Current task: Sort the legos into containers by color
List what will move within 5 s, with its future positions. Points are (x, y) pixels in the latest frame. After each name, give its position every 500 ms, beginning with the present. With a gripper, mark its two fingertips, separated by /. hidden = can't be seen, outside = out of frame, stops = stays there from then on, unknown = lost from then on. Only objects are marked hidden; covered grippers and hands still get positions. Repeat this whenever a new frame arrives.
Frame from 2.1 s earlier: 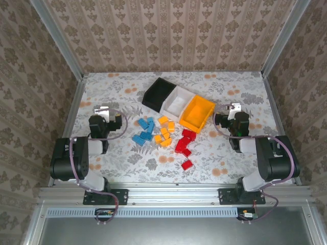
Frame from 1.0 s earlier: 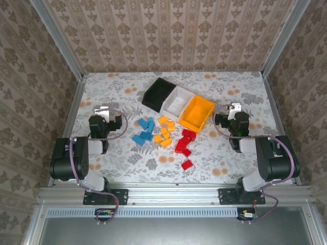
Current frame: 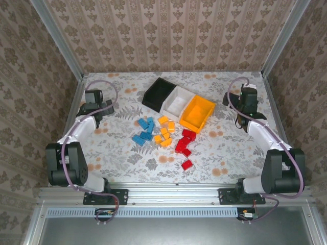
red lego brick: (187, 165) (187, 165) (187, 165) (187, 165) (187, 165) (187, 165) (187, 165) hidden hidden (195, 115) hidden
robot's left gripper: (89, 110)/(107, 105) (89, 112)/(107, 106) (109, 110)/(126, 108) (131, 117)/(148, 120) (131, 122)/(148, 126) (120, 126)/(138, 127) (118, 128)/(136, 128) (119, 128)/(137, 128) (119, 127)/(137, 127) (120, 124)/(138, 123) (122, 122)/(140, 121)
robot's right gripper: (229, 96)/(247, 101) (228, 104)/(244, 112) (223, 111)/(239, 119) (198, 139)/(215, 141) (185, 161)/(201, 157) (185, 170)/(196, 164) (186, 168)/(195, 163) (188, 162)/(195, 158) (196, 133)/(204, 132) (191, 116)/(200, 116) (190, 116)/(202, 115)

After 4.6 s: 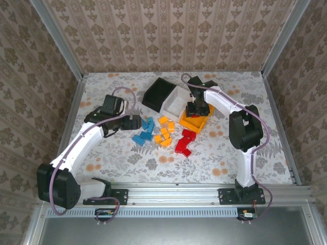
red lego brick: (192, 136) (192, 136) (192, 137) hidden hidden (198, 115) hidden hidden hidden hidden (201, 116)
robot's left gripper: (120, 123)/(138, 123) (124, 121)/(141, 120) (132, 116)/(149, 117) (131, 117)/(148, 117) (132, 116)/(149, 117) (131, 118)/(148, 119) stops
robot's right gripper: (190, 116)/(200, 116) (192, 119)/(204, 119) (188, 137)/(199, 137) (192, 136)/(197, 137) (195, 120)/(200, 120) (194, 113)/(203, 113) (190, 118)/(201, 118) (183, 147)/(195, 145) (183, 153)/(193, 150) (184, 156)/(193, 152) (187, 154)/(192, 152)

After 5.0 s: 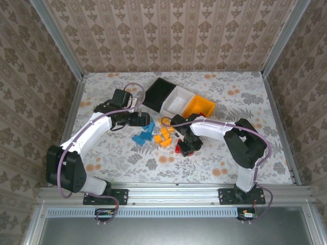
red lego brick: (189, 153) (193, 134) (197, 121) (198, 123) stops
blue lego brick: (143, 124) (143, 124) (143, 124) (143, 124) (143, 124) (143, 124) (140, 125) (142, 90) (153, 87) (159, 91) (160, 93)
robot's left gripper: (130, 121)/(147, 121) (124, 126)/(140, 123) (124, 130)/(139, 126) (129, 126)/(140, 120) (138, 124)/(147, 116) (139, 127)/(145, 121) (139, 127)/(142, 124) (137, 88)/(140, 85) (154, 87)/(158, 85) (154, 89)/(162, 85) (144, 106)/(154, 106)
robot's right gripper: (187, 154)/(192, 152) (188, 121)/(194, 121) (193, 117)/(201, 118) (192, 113)/(203, 115) (192, 117)/(203, 119) (192, 119)/(203, 120) (192, 118)/(203, 120) (195, 119)/(206, 121) (202, 122)/(213, 125) (202, 124)/(213, 127) (192, 119)/(203, 121)

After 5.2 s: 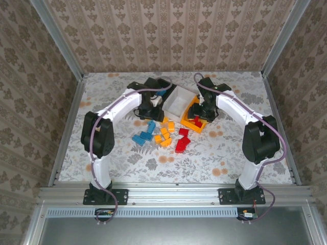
small blue lego brick: (150, 120) (150, 121) (150, 121) (151, 118) (154, 102) (158, 86) (162, 93) (163, 97) (162, 97) (162, 97) hidden
robot's left gripper: (150, 120)/(159, 121) (150, 117)/(158, 119) (146, 118)/(154, 119) (148, 121)/(152, 121) (140, 115)/(143, 115) (153, 81)/(155, 80) (158, 89)/(161, 86) (156, 90)/(163, 86) (147, 96)/(157, 94) (147, 126)/(158, 128) (148, 126)/(157, 129)
robot's right gripper: (191, 119)/(202, 121) (193, 122)/(204, 124) (194, 124)/(205, 126) (195, 125)/(206, 127) (195, 124)/(206, 126) (196, 123)/(207, 125) (202, 127)/(214, 129) (203, 127)/(215, 130) (200, 127)/(212, 130) (192, 126)/(203, 128) (192, 126)/(203, 128)

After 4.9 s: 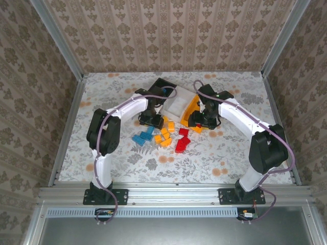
blue lego brick: (151, 128) (148, 126) (146, 125) (151, 111) (157, 94) (158, 91) stops
robot's left gripper: (148, 126)/(158, 129) (147, 126)/(151, 127) (146, 125)/(149, 125) (144, 95)/(147, 94) (152, 89)/(157, 85) (140, 101)/(149, 96) (130, 113)/(140, 108) (127, 114)/(138, 108) (126, 117)/(137, 111) (123, 118)/(134, 112) (123, 118)/(134, 112)
robot's right gripper: (191, 126)/(203, 128) (194, 128)/(205, 129) (194, 128)/(205, 130) (194, 128)/(205, 131) (188, 129)/(201, 130) (167, 127)/(179, 126) (167, 128)/(177, 126) (169, 127)/(177, 125) stops

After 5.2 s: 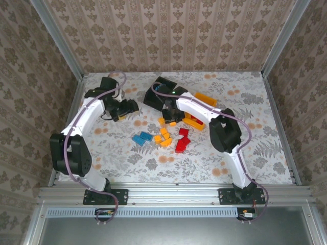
yellow lego brick: (172, 121) (177, 111) (182, 104) stops
yellow lego brick: (163, 120) (163, 120) (163, 120) (163, 120) (163, 120) (163, 120) (162, 120) (157, 117) (160, 113) (171, 110) (180, 107)
robot's left gripper: (125, 117)/(137, 111) (138, 116)/(150, 115) (149, 122)/(160, 124) (154, 117)/(164, 121) (159, 114)/(168, 118) (160, 117)/(168, 121) (160, 118)/(166, 122) (156, 121)/(160, 123) (167, 91)/(172, 92) (172, 98)/(177, 99) (171, 97)/(179, 98)
robot's right gripper: (170, 122)/(176, 121) (174, 95)/(180, 96) (177, 98)/(185, 99) (194, 95)/(204, 97) (211, 113)/(221, 117) (211, 115)/(221, 119) (211, 115)/(220, 119) (210, 113)/(220, 118) (208, 114)/(217, 119) stops

